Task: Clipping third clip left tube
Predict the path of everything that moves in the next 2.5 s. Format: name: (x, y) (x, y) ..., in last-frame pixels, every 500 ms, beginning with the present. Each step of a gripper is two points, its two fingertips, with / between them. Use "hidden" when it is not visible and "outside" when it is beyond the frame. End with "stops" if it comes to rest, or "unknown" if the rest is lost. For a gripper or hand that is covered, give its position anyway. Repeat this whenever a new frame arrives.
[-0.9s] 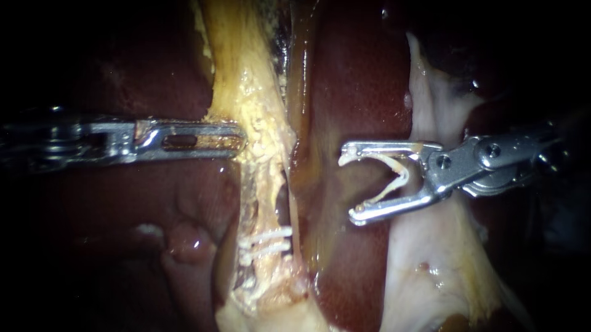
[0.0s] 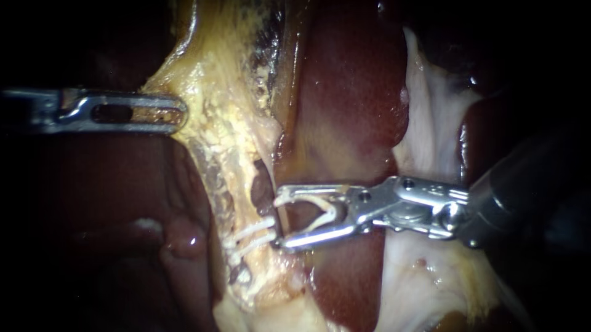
white surgical clip: (307, 213) (283, 214) (271, 215) (267, 211) (251, 199) (236, 187)
right gripper: (278, 193)/(276, 244) (260, 192)/(254, 242) (251, 192)/(243, 242) (246, 190)/(239, 237) (228, 183)/(222, 218) (210, 177)/(204, 198)

